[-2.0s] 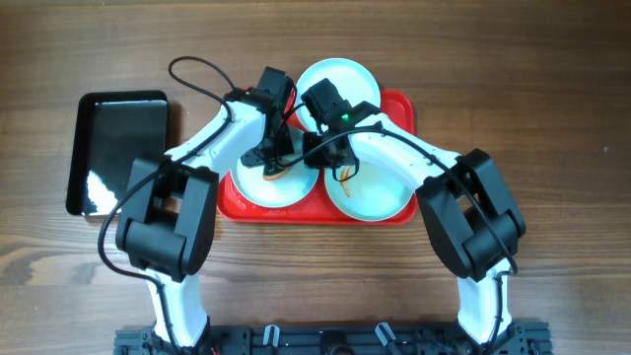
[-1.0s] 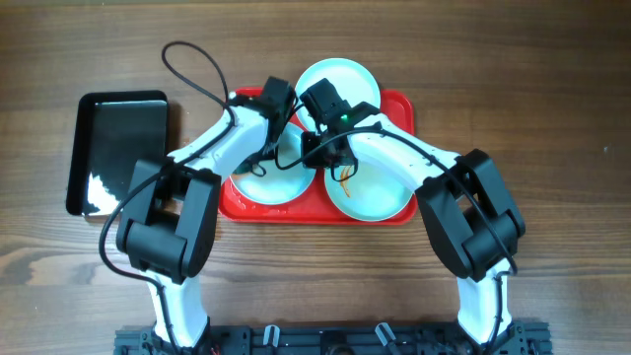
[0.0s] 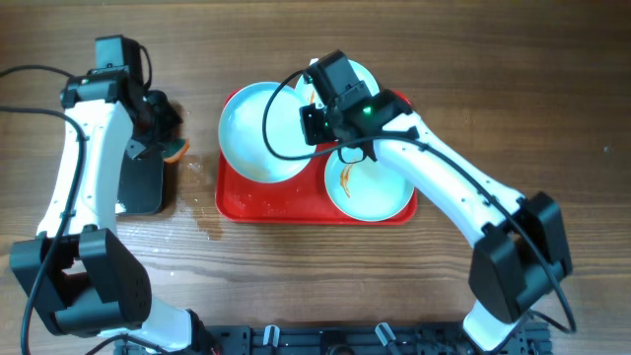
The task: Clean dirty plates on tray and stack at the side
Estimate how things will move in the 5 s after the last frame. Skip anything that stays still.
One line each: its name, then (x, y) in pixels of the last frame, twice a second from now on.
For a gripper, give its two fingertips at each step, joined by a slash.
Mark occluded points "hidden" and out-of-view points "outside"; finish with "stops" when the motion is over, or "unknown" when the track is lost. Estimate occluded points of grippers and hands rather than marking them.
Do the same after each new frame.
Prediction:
light blue plate: (267, 132) (265, 134) (273, 128) (278, 144) (273, 162) (269, 164) (269, 164) (268, 164) (264, 164) stops
orange and green sponge: (175, 151) (174, 154) (176, 156) (203, 157) (231, 162) (248, 175) (265, 183) (262, 184) (243, 177) (271, 166) (261, 170)
robot's left gripper: (163, 136)/(164, 136) (164, 142)/(164, 142) (164, 142)/(164, 142) (195, 143)/(195, 143) (233, 144)/(233, 144) (246, 160)/(247, 160) (265, 167)/(265, 167) (260, 169)/(260, 169) (229, 162)/(229, 162) (267, 148)/(267, 148) (252, 151)/(253, 151)
robot's right gripper: (313, 120)/(313, 119) (293, 113)/(294, 113) (311, 106)/(311, 106) (322, 136)/(323, 136) (314, 159)/(314, 159) (311, 159)/(311, 159) stops

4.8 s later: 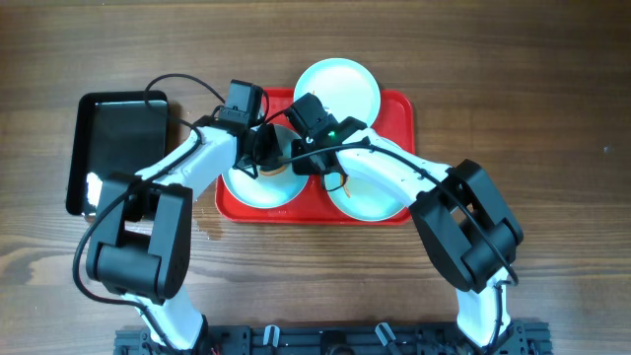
orange and green sponge: (273, 168) (244, 175) (262, 176) (269, 179) (258, 172) (277, 185) (260, 179) (244, 169) (265, 177) (267, 192) (254, 175)
robot's left gripper: (270, 149)/(270, 149) (228, 163)/(229, 163) (270, 156)/(270, 156) (264, 167)/(264, 167) (243, 164)/(243, 164) (291, 167)/(291, 167) (262, 168)/(262, 168) (229, 150)/(229, 150) (277, 161)/(277, 161) (271, 187)/(272, 187) (238, 149)/(238, 149)

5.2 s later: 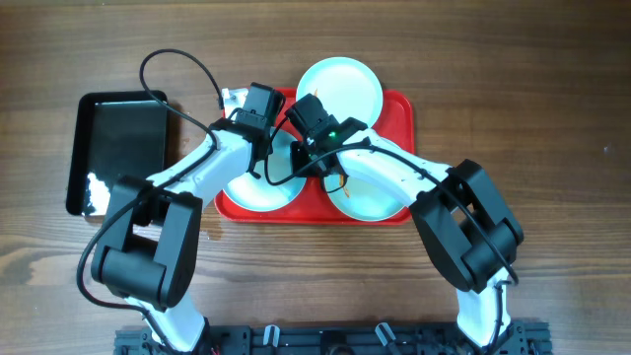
light blue plate: (263, 170) (261, 133) (264, 102) (292, 90) (300, 100) (315, 113) (373, 97) (521, 78) (534, 129) (513, 108) (513, 108)
orange and green sponge: (251, 160) (226, 167) (206, 174) (210, 177) (213, 179) stops
robot's left gripper: (238, 137)/(238, 137) (205, 129)/(205, 129) (203, 151)/(203, 151) (203, 158)/(203, 158) (203, 158)/(203, 158) (203, 160)/(203, 160) stops
robot's right gripper: (304, 165)/(305, 165) (302, 161)/(302, 161) (321, 77)/(322, 77) (335, 77)/(336, 77) (329, 88)/(329, 88) (322, 118)/(322, 118) (425, 99)/(425, 99) (560, 114)/(561, 114) (555, 140)/(570, 175) (453, 81)/(474, 106) (393, 62)/(434, 73)

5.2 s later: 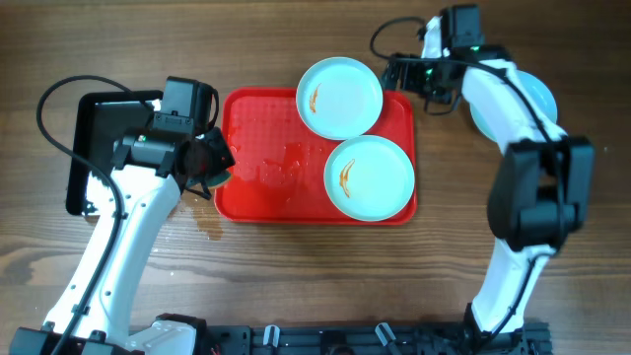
light blue plate: (339, 98) (339, 98) (313, 111) (287, 124) (266, 135) (265, 134) (264, 133) (266, 155) (275, 162) stops
orange and green sponge: (218, 177) (218, 177) (218, 177) (218, 176) (218, 176) (218, 176) (218, 176) (226, 176) (239, 178) (255, 176) (271, 178)
robot's left gripper: (208, 159)/(208, 159) (208, 158)/(209, 158) (208, 158)/(209, 158) (209, 157)/(209, 156) (209, 156)/(209, 156) (209, 156)/(209, 156) (209, 156)/(209, 156) (215, 154)/(215, 154) (240, 164)/(240, 164) (253, 158)/(253, 158) (279, 165)/(279, 165)
robot's right gripper: (381, 80)/(418, 90) (369, 83)/(391, 86) (359, 102)/(374, 102) (312, 127)/(324, 125) (297, 156)/(308, 155) (301, 126)/(316, 128) (304, 132)/(306, 133) (302, 162)/(302, 162) (318, 154)/(318, 154) stops

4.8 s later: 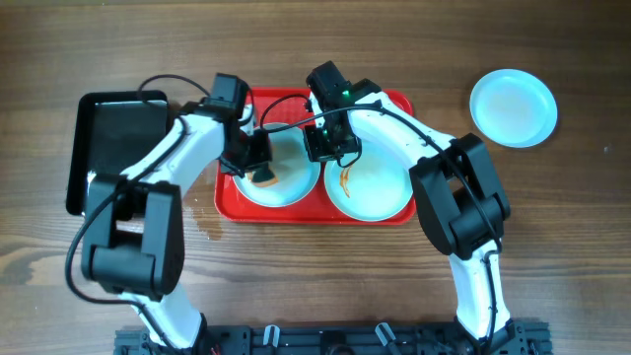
orange and green sponge: (264, 177) (280, 179) (266, 177) (251, 176) (251, 177) (274, 170) (274, 176) (247, 183) (266, 169) (284, 173) (256, 181)
robot's left gripper: (265, 162)/(265, 162) (279, 164)/(279, 164) (243, 163)/(249, 163) (248, 152)/(259, 150) (249, 162)/(254, 162) (275, 156)/(275, 156) (280, 168)/(280, 168) (232, 179)/(232, 179) (280, 148)/(280, 148) (291, 163)/(291, 163) (240, 170)/(240, 170)

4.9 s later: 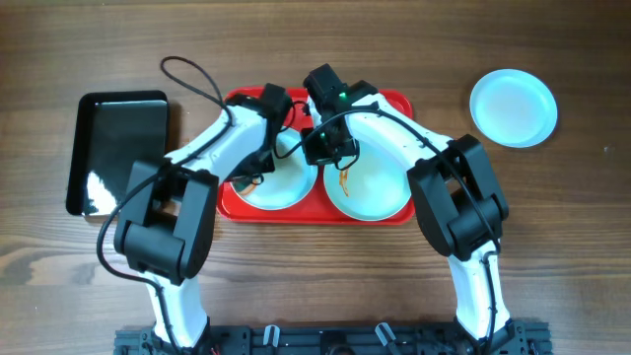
light blue plate: (274, 168) (281, 158) (277, 168) (268, 164) (292, 121) (310, 89) (303, 76) (311, 79) (367, 70) (433, 85) (500, 103)
orange and green sponge: (246, 185) (296, 162) (292, 190) (238, 177) (236, 163) (234, 157) stops
robot's left gripper: (237, 174)/(237, 174) (297, 149)/(298, 149) (287, 185)/(287, 185) (226, 165)/(226, 165) (236, 123)/(236, 123) (224, 141)/(224, 141) stops
robot's right gripper: (314, 161)/(314, 161) (320, 157)/(320, 157) (315, 160)/(315, 160) (309, 160)/(310, 160) (328, 125)/(329, 125) (362, 75)/(363, 75) (340, 60)/(340, 59) (345, 68)/(346, 68) (409, 80)/(409, 80) (561, 113)/(561, 113) (557, 109)/(570, 126)

